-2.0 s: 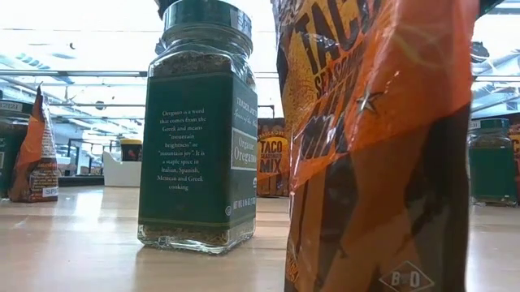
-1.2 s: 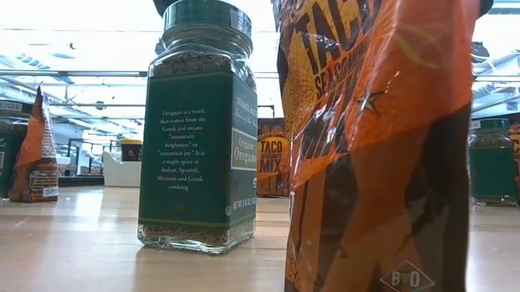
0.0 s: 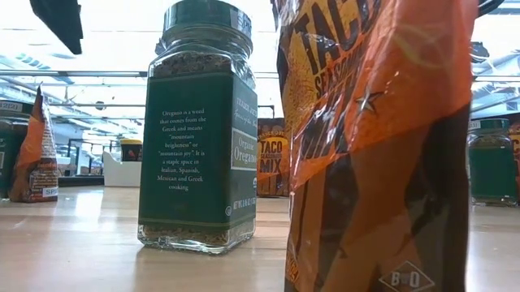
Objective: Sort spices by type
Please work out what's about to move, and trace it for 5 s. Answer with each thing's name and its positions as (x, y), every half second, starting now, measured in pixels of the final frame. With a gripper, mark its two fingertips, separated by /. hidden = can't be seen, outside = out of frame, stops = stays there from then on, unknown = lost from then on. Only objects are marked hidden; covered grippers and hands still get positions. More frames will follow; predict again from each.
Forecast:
green-labelled oregano jar: (10, 149) (10, 149) (10, 149) (10, 149) (10, 149) (10, 149) (10, 149) (10, 149) (14, 142) (25, 124) (34, 110)
left gripper: (75, 54)/(81, 53) (36, 84)/(42, 82) (10, 85)/(24, 96) (0, 87)/(20, 104) (11, 86)/(39, 102) (15, 97)/(47, 107) (12, 109)/(41, 115) (9, 116)/(34, 119) (11, 114)/(33, 115) (22, 98)/(42, 97) (50, 79)/(67, 78)

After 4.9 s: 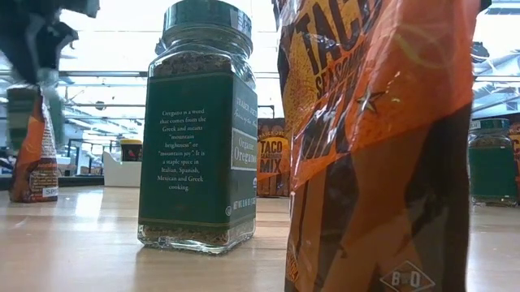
left gripper: (31, 84)/(49, 84) (124, 56)/(140, 58) (211, 43)/(225, 42) (227, 105)/(240, 104) (216, 120)/(230, 120) (206, 121)/(224, 121) (203, 126)/(221, 126) (199, 127)/(226, 127) (197, 121)/(229, 121) (242, 85)/(268, 87) (314, 51)/(338, 55)

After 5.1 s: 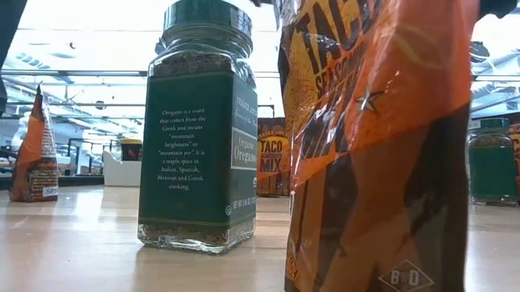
left gripper: (329, 45)/(353, 49) (414, 69)/(435, 69) (497, 88)/(518, 79) (505, 107)/(518, 101) (484, 97)/(510, 90) (485, 103)/(514, 96) (493, 114)/(518, 107) (495, 121)/(517, 114) (497, 128)/(514, 122) (497, 132)/(514, 126) (497, 135)/(513, 130)

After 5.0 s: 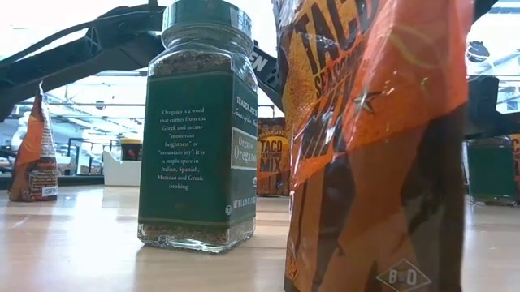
green-labelled oregano jar: (200, 131) (200, 131) (200, 131) (200, 131) (200, 131) (200, 131) (200, 131) (189, 131) (175, 131) stops
orange taco seasoning pouch: (377, 138) (377, 138) (377, 138) (375, 138) (374, 138) (374, 138) (374, 138) (383, 138) (394, 138) (376, 138) (376, 138)
left gripper: (497, 135)/(513, 130) (497, 132)/(513, 126) (434, 101)/(450, 97) (389, 88)/(405, 84) (362, 97)/(378, 93) (344, 116)/(361, 113) (327, 128)/(343, 125) (318, 133)/(334, 129) (311, 136)/(327, 133) (307, 134)/(325, 131) (299, 131)/(320, 128)

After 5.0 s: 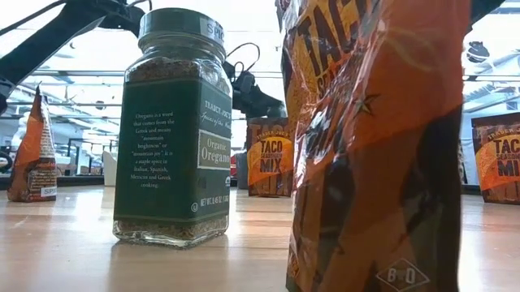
orange taco seasoning pouch: (376, 138) (376, 138) (376, 138) (376, 138) (370, 136) (365, 135) (333, 129) (300, 122) (274, 118) (272, 118) (267, 119)
left gripper: (299, 131)/(320, 128) (295, 132)/(317, 130) (290, 134)/(314, 131) (286, 135)/(310, 133) (283, 129)/(308, 127) (280, 123)/(305, 120) (277, 114)/(302, 111) (275, 105)/(299, 103) (272, 97)/(296, 95) (269, 95)/(294, 93) (268, 92)/(292, 90)

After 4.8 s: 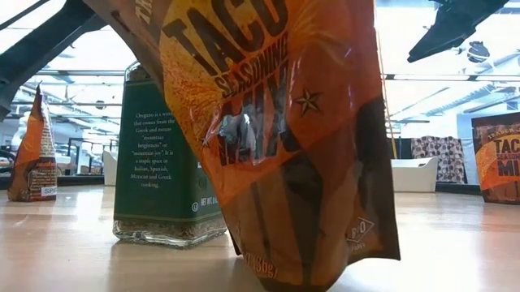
orange taco seasoning pouch: (271, 118) (260, 122) (261, 132) (259, 133) (259, 133) (259, 133) (268, 133) (281, 128) (268, 132) (259, 140) (259, 140)
left gripper: (268, 93)/(292, 92) (268, 89)/(292, 88) (268, 85)/(292, 84) (268, 85)/(292, 84) (268, 85)/(292, 84) (270, 86)/(295, 85) (278, 89)/(302, 88) (280, 89)/(305, 88) (280, 89)/(305, 88) (274, 83)/(298, 81) (261, 70)/(285, 68)

